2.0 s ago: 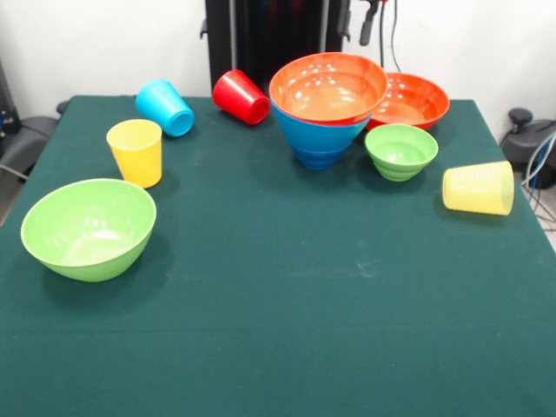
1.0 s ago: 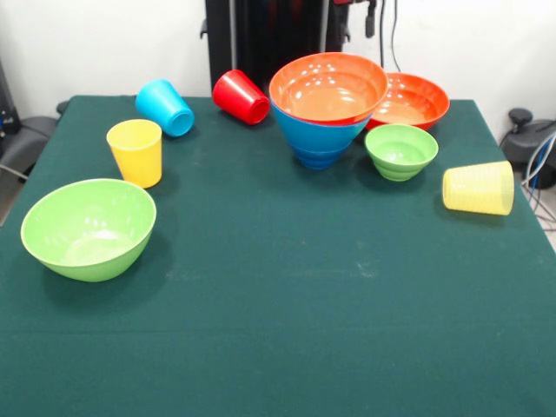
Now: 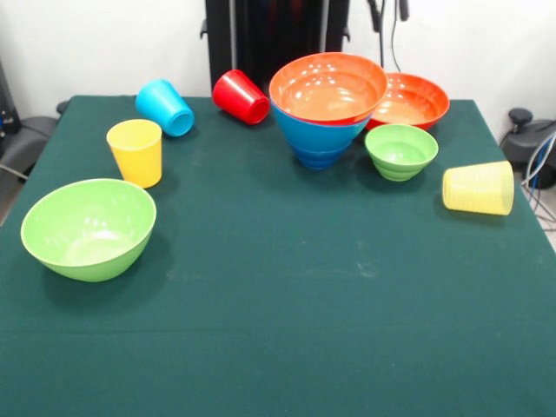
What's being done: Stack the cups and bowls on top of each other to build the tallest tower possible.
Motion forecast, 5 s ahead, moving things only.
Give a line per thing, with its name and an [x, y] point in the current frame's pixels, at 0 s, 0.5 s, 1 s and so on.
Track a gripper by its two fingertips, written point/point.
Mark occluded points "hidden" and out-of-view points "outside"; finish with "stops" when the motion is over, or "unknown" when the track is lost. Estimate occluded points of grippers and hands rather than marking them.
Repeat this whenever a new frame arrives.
robot gripper: [377, 30]/[405, 19] [394, 32]/[424, 21] [386, 48]/[417, 40] [384, 65]/[414, 61] [398, 81]/[427, 77] [417, 96]/[446, 91] [417, 101]/[446, 97] [412, 99]/[439, 97] [414, 107]/[443, 106] [410, 133]/[443, 133] [401, 141]/[434, 142]

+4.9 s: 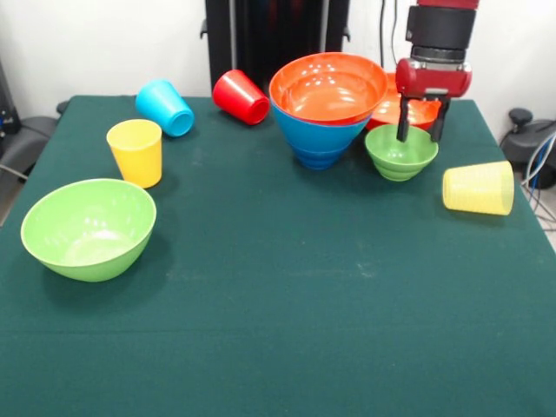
small green bowl: [401, 152] [414, 150] [417, 142] [414, 141] [415, 141] [419, 143] [422, 142] [421, 142] [421, 143] [421, 144] [416, 152]
robot gripper: [401, 140]/[434, 142] [401, 144]/[434, 144] [401, 146]/[434, 146] [412, 141]/[444, 142] [427, 140]/[460, 141] [440, 137]/[473, 139] [446, 135]/[478, 137] [444, 138]/[473, 139] [434, 142]/[461, 141] [424, 143]/[453, 142] [413, 148]/[444, 147]

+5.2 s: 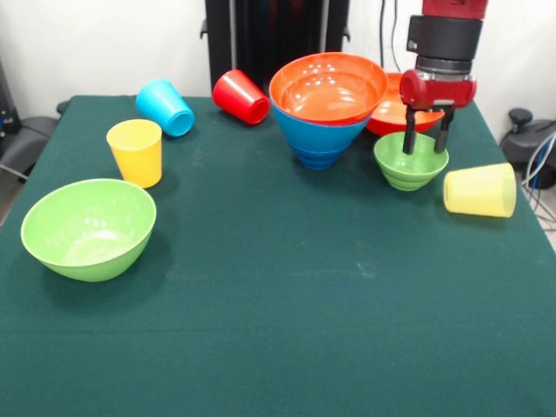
small green bowl: [411, 161] [411, 161] [411, 161] [411, 161] [411, 161] [411, 161] [419, 162] [426, 162] stops
robot gripper: [407, 153]/[439, 152] [403, 153]/[435, 152] [400, 153]/[432, 152] [406, 156]/[440, 155] [422, 158]/[456, 156] [439, 160]/[474, 156] [441, 162]/[474, 156] [440, 162]/[470, 155] [438, 160]/[467, 153] [436, 158]/[463, 151] [433, 157]/[459, 151]

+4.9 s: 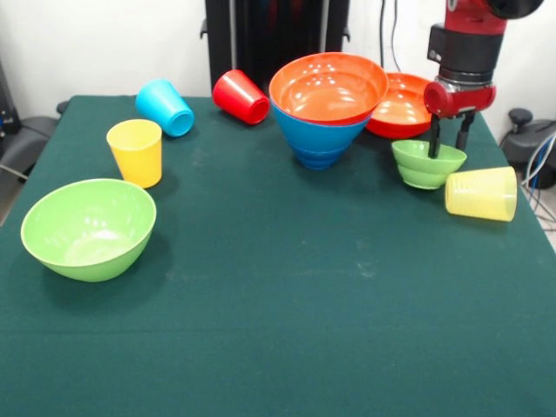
small green bowl: [428, 163] [426, 163] [423, 164] [426, 157] [443, 126] [464, 93] [455, 76] [440, 59] [435, 41] [426, 30] [414, 23]
robot gripper: [433, 157]/[460, 151] [440, 156]/[454, 150] [441, 156]/[453, 150] [447, 147]/[458, 142] [468, 113]/[480, 108] [489, 78]/[500, 73] [481, 60]/[492, 55] [465, 43]/[476, 39] [458, 25]/[468, 20] [447, 14]/[456, 9] [434, 7]/[442, 2]

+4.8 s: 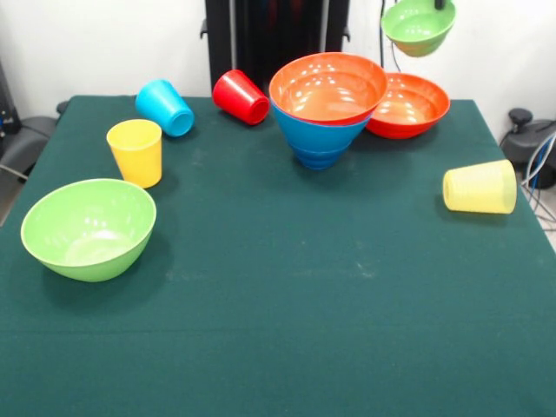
small green bowl: [419, 25] [407, 21] [397, 22] [390, 25] [383, 28] [365, 28] [346, 28] [348, 32] [341, 35] [346, 36] [352, 39]
robot gripper: [439, 9]/[447, 3] [427, 5]/[434, 0] [418, 6]/[425, 1] [410, 8]/[417, 2] [400, 11]/[406, 6] [380, 13]/[385, 8] [357, 15]/[362, 10] [357, 19]/[361, 14] [351, 23]/[356, 17] [357, 21]/[362, 16] [364, 23]/[368, 18]

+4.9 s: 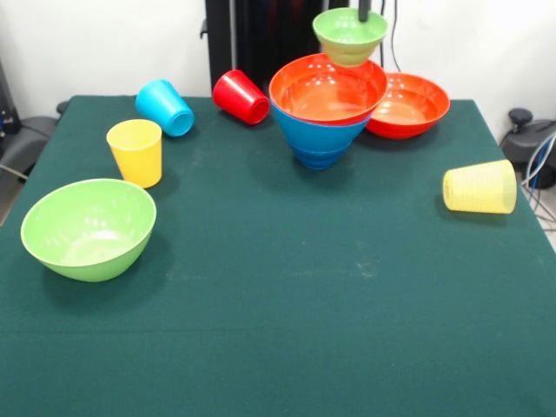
small green bowl: [350, 36] [360, 49] [363, 58] [355, 66] [348, 68] [343, 68] [340, 68] [340, 68] [333, 75] [329, 79] [329, 79]
robot gripper: [362, 21]/[367, 16] [370, 32]/[375, 27] [373, 41]/[377, 36] [365, 49]/[369, 44] [359, 53]/[362, 47] [353, 52]/[357, 47] [352, 52]/[355, 47] [351, 53]/[355, 47] [347, 55]/[354, 50] stops

